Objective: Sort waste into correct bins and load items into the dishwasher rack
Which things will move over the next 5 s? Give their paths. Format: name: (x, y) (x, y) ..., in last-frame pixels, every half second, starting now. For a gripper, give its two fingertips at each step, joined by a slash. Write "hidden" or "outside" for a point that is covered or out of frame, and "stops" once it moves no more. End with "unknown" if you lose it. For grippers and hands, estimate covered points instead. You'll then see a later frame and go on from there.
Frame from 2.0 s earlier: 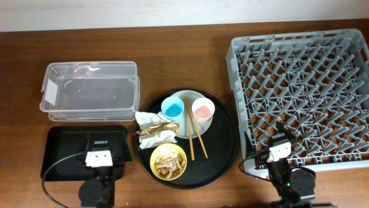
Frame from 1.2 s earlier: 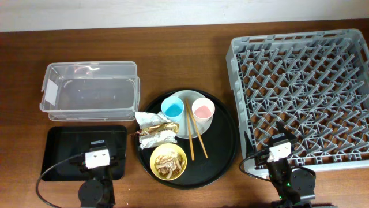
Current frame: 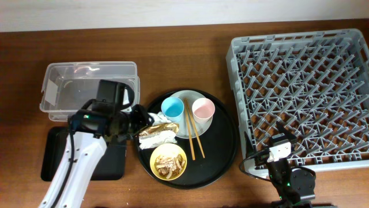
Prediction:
gold wrapper: (156, 129) (157, 129) (158, 126) (146, 112) (107, 91) stops
crumpled white napkin: (156, 130) (156, 130) (156, 130) (156, 130) (156, 130) (156, 130) (157, 131) (157, 132) (156, 131) (156, 130) (141, 118)
robot's left gripper: (141, 127)/(153, 119) (149, 137)/(158, 124) (149, 133)/(153, 128) (125, 110)/(125, 110) (94, 90)/(103, 76) (131, 145)/(147, 134) (142, 142)/(158, 122) (143, 137)/(156, 117) (141, 144)/(155, 124) (150, 139)/(156, 132) (121, 98)/(121, 98)

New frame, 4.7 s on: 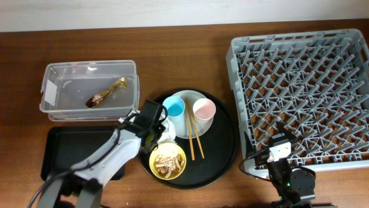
crumpled white napkin: (156, 129) (131, 110) (111, 96) stops
yellow bowl: (168, 161) (168, 161) (168, 161) (164, 158) (158, 155) (158, 154) (129, 147) (82, 138) (71, 133) (73, 132) (139, 132)
food scraps: (168, 164) (168, 164) (168, 164) hidden hidden (158, 158) hidden (83, 149) (80, 162) (84, 160) (84, 160)
robot's left gripper: (154, 135)/(154, 135) (95, 82)/(95, 82) (127, 108)/(137, 102) (181, 165)/(194, 167) (176, 148)/(188, 150) (171, 154)/(178, 154) (158, 134)/(158, 134) (94, 129)/(94, 129) (69, 131)/(69, 131) (69, 130)/(69, 130) (155, 130)/(155, 130)

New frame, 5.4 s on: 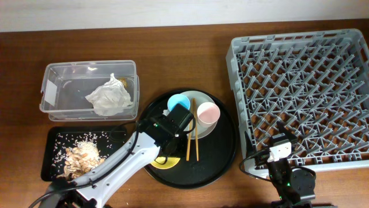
blue cup: (179, 106) (179, 106) (179, 108) (187, 84) (220, 113) (222, 111) (222, 103) hidden (261, 106) stops
robot's left gripper: (168, 149)/(181, 150) (161, 102)/(171, 101) (169, 109)/(170, 109) (174, 82)/(174, 82) (213, 108)/(213, 108) (213, 108)/(213, 108) (153, 78)/(170, 76) (140, 84)/(169, 80) (140, 84)/(169, 80) (140, 84)/(168, 80) (165, 86)/(175, 86)
robot's right gripper: (246, 132)/(276, 122) (246, 132)/(276, 122) (246, 132)/(276, 122) (244, 146)/(266, 124) (223, 138)/(227, 108) (224, 133)/(223, 113) (237, 110)/(250, 108) (261, 106)/(278, 107) (256, 109)/(276, 109) (251, 110)/(276, 110) (247, 111)/(276, 112)

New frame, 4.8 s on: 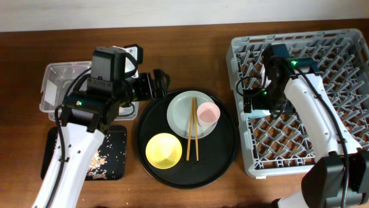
pink cup: (208, 114) (204, 103) (201, 91) (172, 83) (192, 96) (203, 106) (203, 106) (201, 105) (229, 82) (259, 61) (254, 78)
robot's left gripper: (140, 82)/(169, 78) (195, 117)/(204, 117) (199, 101)/(199, 101) (174, 87)/(174, 87) (187, 96)/(187, 96) (194, 101)/(194, 101) (197, 101)/(197, 102) (190, 100)/(197, 104) (186, 98)/(196, 103) (150, 90)/(174, 91) (150, 90)/(174, 91)
robot's right gripper: (247, 111)/(276, 112) (247, 111)/(276, 112) (247, 111)/(276, 112) (219, 102)/(224, 104) (214, 111)/(208, 92) (208, 128)/(198, 101) (206, 118)/(201, 101) (204, 118)/(199, 101) (201, 107)/(198, 92) (257, 65)/(272, 63) (248, 76)/(266, 75)

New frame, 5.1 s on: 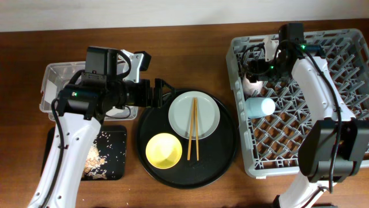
wooden chopstick: (191, 129) (191, 129) (191, 129) (191, 129) (263, 97) (277, 97) stops
robot's left gripper: (150, 90)/(174, 91) (125, 82)/(148, 75) (73, 96)/(97, 80) stops
robot's right gripper: (247, 76)/(268, 75) (207, 105)/(225, 100) (177, 132)/(187, 128) (187, 131)/(193, 130) (246, 90)/(247, 90) (276, 90)/(288, 88) (269, 109)/(269, 109) (235, 107)/(242, 106) (244, 111)/(245, 111) (186, 113)/(199, 109) (191, 120)/(203, 117)

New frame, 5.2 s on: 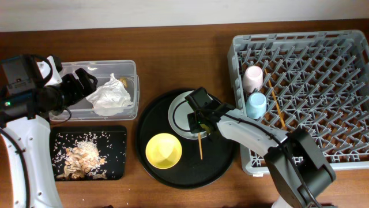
yellow bowl: (164, 151) (164, 151) (164, 151) (164, 151) (164, 151) (194, 139) (245, 121) (276, 112) (280, 119) (283, 125) (285, 129)
wooden chopstick: (198, 128) (232, 116) (265, 105) (278, 100) stops
robot's right gripper: (195, 122)/(200, 121) (198, 121)/(199, 121) (285, 89)/(286, 89) (243, 103)/(262, 102) (150, 160)/(163, 143) (154, 170)/(157, 166) (210, 124)/(210, 124) (270, 116)/(270, 116) (302, 109)/(304, 117) (213, 106)/(239, 100) (198, 110)/(211, 107)

